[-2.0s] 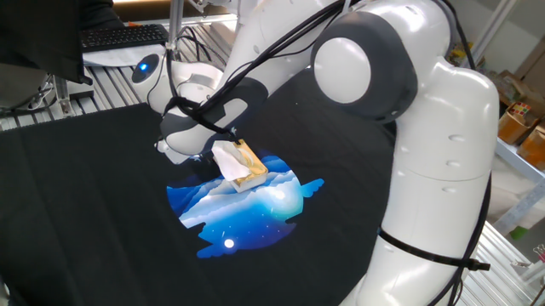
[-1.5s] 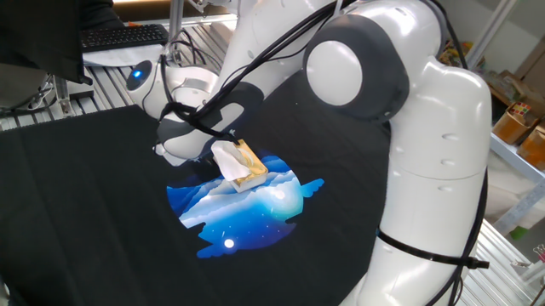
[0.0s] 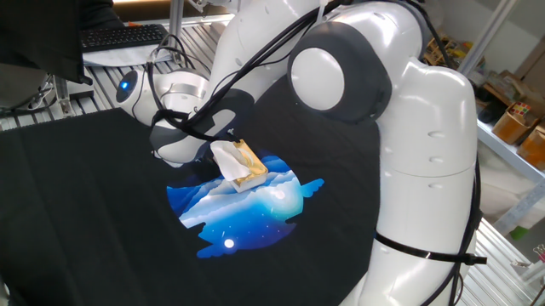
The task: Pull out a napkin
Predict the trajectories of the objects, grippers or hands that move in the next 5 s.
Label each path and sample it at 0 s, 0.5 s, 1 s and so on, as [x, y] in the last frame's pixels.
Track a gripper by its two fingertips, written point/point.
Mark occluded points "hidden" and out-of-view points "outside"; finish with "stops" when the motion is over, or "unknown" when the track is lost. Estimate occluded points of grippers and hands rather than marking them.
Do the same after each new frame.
white napkin: [231, 162] [231, 162] [231, 162] [231, 162] [231, 162] [233, 161] [233, 160] [234, 158] [235, 156] [236, 153] [238, 151]
gripper: [236, 142]/[213, 162] [236, 142]/[214, 162] [236, 143]/[214, 162] [236, 143]/[214, 163] [236, 144]/[214, 163] [236, 144]/[214, 163] [229, 149]/[220, 157] [223, 148]/[223, 148] [225, 144]/[225, 144] [228, 140]/[228, 140] [230, 137]/[230, 137]

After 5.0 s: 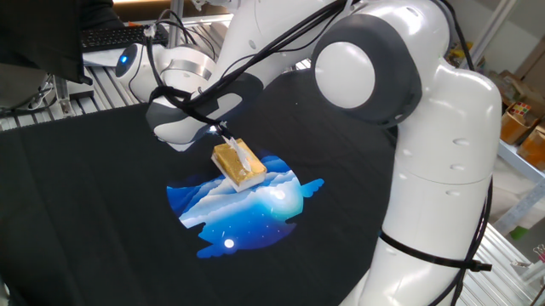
white napkin: [238, 151] [238, 150] [239, 147] [240, 142] [241, 138] [242, 135] [244, 132] [248, 129] [252, 123] [255, 117] [257, 112]
gripper: [230, 136]/[230, 136] [232, 134]/[232, 134] [238, 125]/[238, 125] [240, 121]/[240, 121] [244, 114]/[244, 114] [245, 110]/[245, 110] [248, 105]/[248, 105] [251, 102]/[251, 102] [255, 96]/[255, 96] [258, 91]/[258, 91] [261, 85]/[261, 85]

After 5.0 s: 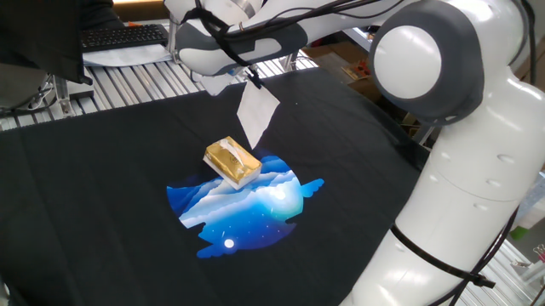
white napkin: [257, 112] [258, 111] [259, 110] [260, 109] [262, 107] [263, 106] [265, 104] [266, 104] [268, 110] [272, 112] [276, 113]
gripper: [261, 85]/[261, 85] [262, 83]/[262, 83] [262, 83]/[262, 83] [263, 82]/[263, 82] [265, 81]/[265, 81] [268, 80]/[268, 80] [269, 81]/[269, 81] [270, 81]/[270, 81] [273, 87]/[273, 87] [276, 91]/[276, 91] [281, 94]/[281, 94]

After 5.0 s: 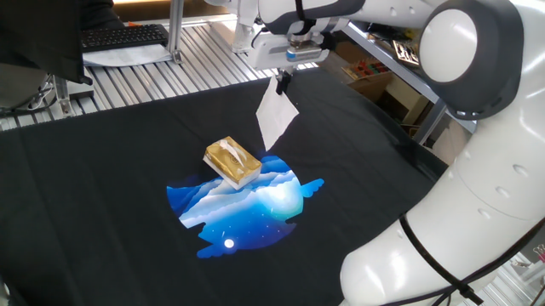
white napkin: [276, 113] [275, 116] [275, 115] [275, 115] [275, 115] [274, 115] [274, 114] [274, 114] [274, 113] [255, 155] [255, 155]

